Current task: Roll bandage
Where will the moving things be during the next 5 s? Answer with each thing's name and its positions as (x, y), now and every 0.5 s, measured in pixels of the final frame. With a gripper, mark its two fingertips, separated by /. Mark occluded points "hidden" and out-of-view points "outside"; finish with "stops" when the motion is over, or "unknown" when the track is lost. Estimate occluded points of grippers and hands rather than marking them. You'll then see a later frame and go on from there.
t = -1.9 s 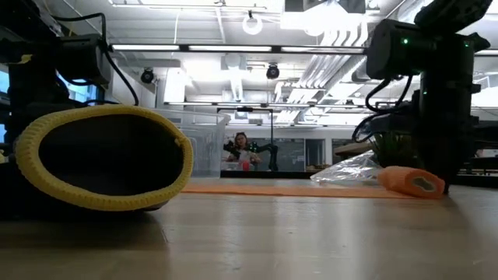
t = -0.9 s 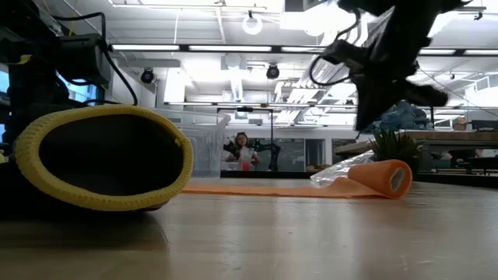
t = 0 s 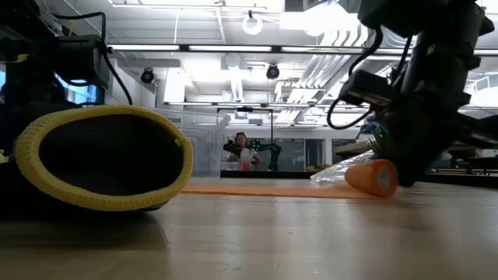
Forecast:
orange bandage roll: (372, 178) (364, 179) (356, 180) (348, 180) (318, 177) (299, 180) (289, 178) (280, 177) (271, 176) (281, 177) (290, 178)
robot's left gripper: (4, 174)/(4, 174) (4, 174)/(4, 174) (6, 174)/(6, 174) (8, 174)/(8, 174) (9, 174)/(9, 174) (9, 174)/(9, 174) (7, 174)/(7, 174) (7, 174)/(7, 174) (8, 174)/(8, 174) (24, 172)/(24, 172) (39, 169)/(39, 169)
robot's right gripper: (401, 186)/(401, 186) (351, 142)/(351, 142) (373, 173)/(373, 173) (367, 190)/(367, 190) (328, 171)/(328, 171) (299, 126)/(299, 126) (339, 178)/(339, 178) (320, 196)/(320, 196) (266, 131)/(266, 131) (353, 174)/(353, 174) (322, 179)/(322, 179)

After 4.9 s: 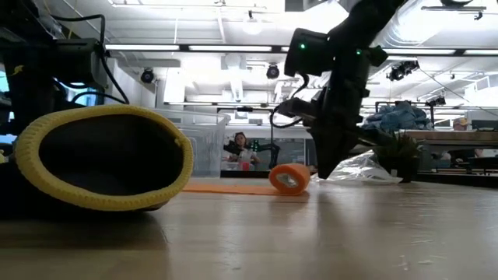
orange bandage roll: (289, 178) (279, 177) (272, 177) (284, 178) (279, 178) (275, 178) (271, 178) (267, 178) (233, 175) (222, 177) (220, 177)
robot's left gripper: (40, 168)/(40, 168) (38, 169)/(38, 169) (38, 169)/(38, 169) (38, 169)/(38, 169) (38, 169)/(38, 169) (38, 169)/(38, 169) (39, 169)/(39, 169) (36, 169)/(36, 169) (31, 171)/(31, 171) (27, 172)/(27, 172) (40, 160)/(42, 160)
robot's right gripper: (322, 178)/(322, 178) (304, 182)/(304, 182) (257, 139)/(257, 139) (315, 166)/(315, 166) (301, 182)/(301, 182) (253, 149)/(253, 149) (314, 167)/(314, 167) (289, 186)/(289, 186) (242, 147)/(242, 147) (238, 131)/(238, 131) (237, 130)/(237, 130)

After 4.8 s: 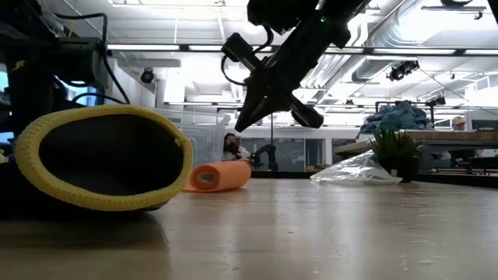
orange bandage roll: (220, 177) (220, 177) (220, 177) (227, 177) (254, 178) (294, 180) (324, 180) (323, 179) (310, 179) stops
robot's left gripper: (35, 167)/(35, 167) (54, 148)/(61, 148) (73, 134)/(82, 131) (73, 134)/(82, 131) (86, 131)/(97, 127) (99, 134)/(111, 128) (83, 169)/(93, 165) (78, 172)/(89, 168) (66, 164)/(73, 161) (67, 163)/(74, 159) (85, 145)/(92, 140)
robot's right gripper: (237, 130)/(237, 130) (233, 125)/(233, 125) (199, 149)/(199, 149) (214, 171)/(214, 171) (240, 182)/(240, 182) (285, 193)/(285, 193) (298, 184)/(298, 184) (280, 157)/(280, 157) (303, 117)/(303, 117) (359, 165)/(359, 165) (361, 180)/(361, 180)

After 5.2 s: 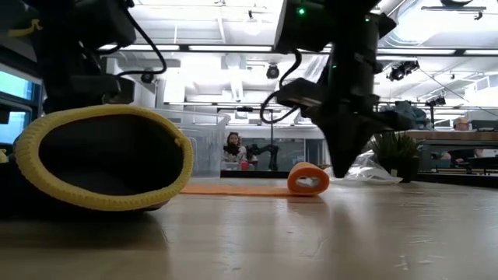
orange bandage roll: (308, 179) (307, 179) (269, 176) (262, 174) (264, 176) (265, 178) (257, 177) (231, 175) (210, 177) (210, 177) (202, 177)
robot's left gripper: (86, 152)/(89, 150) (88, 164)/(88, 164) (80, 172)/(80, 172) (76, 171)/(76, 171) (65, 171)/(65, 171) stops
robot's right gripper: (338, 178)/(338, 178) (324, 178)/(324, 178) (279, 162)/(279, 162) (273, 159)/(273, 159) (272, 147)/(272, 147) (303, 177)/(303, 177) (282, 183)/(282, 183) (252, 159)/(252, 159) (244, 156)/(244, 156) (245, 192)/(245, 192) (231, 190)/(231, 190)

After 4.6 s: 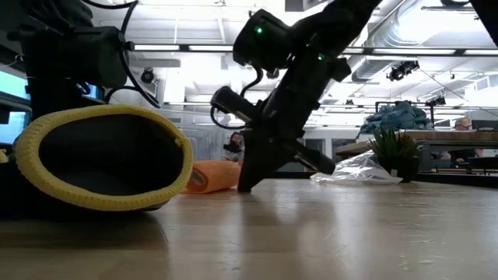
orange bandage roll: (210, 177) (200, 177) (189, 174) (176, 173) hidden hidden hidden hidden hidden (166, 176) (161, 176)
robot's left gripper: (62, 168)/(62, 168) (64, 168)/(64, 168) (65, 167)/(65, 167) (66, 167)/(66, 167) (66, 167)/(66, 167) (48, 164)/(48, 165) (67, 133)/(66, 135) (88, 92)/(89, 89) (121, 53)/(123, 45) (122, 56)/(124, 48) (122, 56)/(125, 49)
robot's right gripper: (241, 194)/(241, 194) (227, 187)/(227, 187) (211, 174)/(211, 174) (200, 161)/(200, 161) (152, 144)/(152, 144) (156, 134)/(156, 134) (146, 145)/(146, 145) (144, 146)/(144, 146) (132, 157)/(132, 157) (169, 181)/(169, 181) (146, 157)/(146, 157)

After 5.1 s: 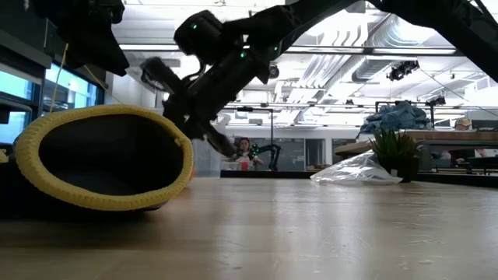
orange bandage roll: (160, 176) (161, 176) hidden hidden (184, 176) (277, 176) (316, 176) (327, 176) stops
robot's left gripper: (121, 58)/(123, 51) (116, 58)/(117, 51) (106, 61)/(106, 53) (103, 64)/(104, 56) (102, 71)/(104, 63) (112, 95)/(115, 86) (113, 101)/(116, 92) (122, 107)/(125, 99) (134, 129)/(138, 122) (167, 149)/(172, 143) (198, 160)/(198, 160)
robot's right gripper: (148, 151)/(148, 151) (168, 152)/(182, 161) (146, 160)/(174, 181) (159, 174)/(177, 186) (204, 187)/(207, 188) (279, 181)/(281, 181) (316, 177)/(318, 177) (316, 173)/(325, 175) (322, 161)/(342, 163) (328, 135)/(346, 138) (332, 150)/(333, 150)

